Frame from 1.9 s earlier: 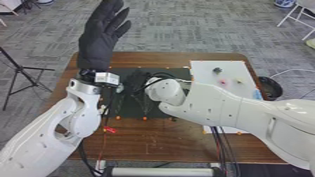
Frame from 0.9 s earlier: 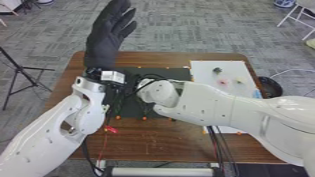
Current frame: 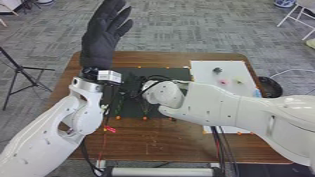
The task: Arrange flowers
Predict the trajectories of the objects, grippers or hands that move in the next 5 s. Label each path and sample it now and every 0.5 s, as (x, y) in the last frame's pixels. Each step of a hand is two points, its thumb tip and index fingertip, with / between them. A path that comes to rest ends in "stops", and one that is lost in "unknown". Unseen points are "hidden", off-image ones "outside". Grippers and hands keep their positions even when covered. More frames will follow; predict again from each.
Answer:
blue flower head: (257, 94) (257, 94) (257, 94) hidden (257, 94) (257, 94) (257, 94) (257, 94) hidden (223, 79) (174, 66)
left hand: (100, 19)/(116, 0) (98, 20)/(115, 0) (95, 34)/(110, 13) (96, 55)/(109, 36) (98, 62)/(111, 42) (99, 62)/(112, 43) (99, 62)/(112, 42) (97, 61)/(109, 41) (96, 58)/(108, 38) (98, 45)/(113, 25) (100, 27)/(116, 8)
right hand: (121, 92)/(119, 87) (126, 92)/(122, 83) (156, 70)/(151, 49) (229, 65)/(238, 46) (261, 79)/(274, 64) (255, 93)/(260, 79) (252, 96)/(259, 80) (253, 100)/(259, 85) (251, 96)/(254, 90) (223, 84)/(224, 76) (176, 71)/(174, 62)

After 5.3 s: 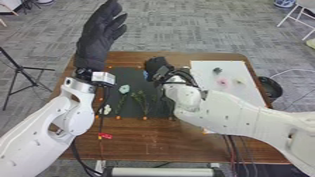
blue flower head: (147, 75) (139, 82) (137, 85) (138, 88) (138, 91) stops
pink flower head: (222, 82) (222, 82) (222, 82) (222, 82) (222, 82) (222, 82) hidden hidden (151, 75) hidden hidden
left hand: (99, 18)/(115, 0) (99, 20)/(116, 0) (100, 21)/(117, 0) (101, 21)/(118, 0) (99, 22)/(115, 0) (95, 29)/(110, 7) (94, 33)/(109, 12) (95, 32)/(111, 11) (103, 27)/(120, 4) (109, 26)/(127, 2) (113, 28)/(131, 2)
right hand: (148, 79)/(146, 70) (141, 86)/(138, 78) (139, 89)/(135, 81) (140, 90)/(136, 81) (145, 85)/(142, 71) (185, 82)/(186, 63) (215, 86)/(217, 72) (208, 85)/(206, 76) (162, 81)/(160, 72) (149, 87)/(146, 79) (147, 92)/(143, 84)

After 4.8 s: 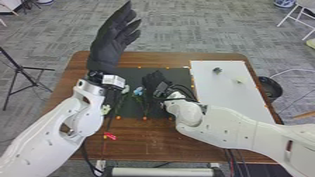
left hand: (112, 27)/(130, 1) (113, 28)/(131, 2) (113, 28)/(131, 1) (106, 34)/(123, 8) (100, 40)/(116, 15) (90, 53)/(104, 32) (79, 67)/(90, 50) (77, 73)/(87, 56) (76, 74)/(86, 57) stops
right hand: (147, 92)/(144, 85) (146, 92)/(143, 83) (146, 92)/(144, 80) (185, 82)/(188, 67) (224, 72)/(231, 54) (231, 74)/(237, 59) (231, 79)/(234, 69) (222, 76)/(225, 64) (220, 76)/(222, 64) (224, 80)/(226, 70) (227, 85)/(229, 75)

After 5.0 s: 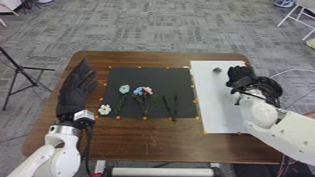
large cream flower head: hidden (170, 72) (168, 84) (168, 86) (169, 88) stops
right hand: (227, 85)/(229, 75) (181, 78)/(179, 69) (168, 88)/(165, 79) (168, 89)/(165, 80) (166, 86)/(167, 72) (206, 74)/(210, 58) (214, 79)/(216, 68) (210, 78)/(210, 69) (197, 91)/(197, 82) (190, 100)/(191, 90) (183, 102)/(183, 92)

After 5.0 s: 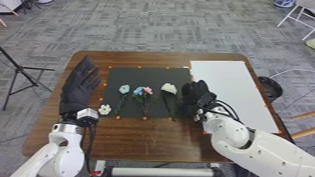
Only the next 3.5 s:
left hand: (78, 73)/(88, 55) (78, 73)/(88, 56) (84, 79)/(95, 63) (91, 83)/(103, 66) (99, 88)/(110, 69) (93, 89)/(105, 72) (82, 90)/(94, 72) (87, 90)/(98, 72)
right hand: (183, 102)/(183, 92) (178, 103)/(181, 91) (198, 88)/(194, 66) (216, 82)/(219, 57) (234, 77)/(247, 51) (251, 86)/(245, 66) (260, 85)/(247, 65) (265, 85)/(247, 66)

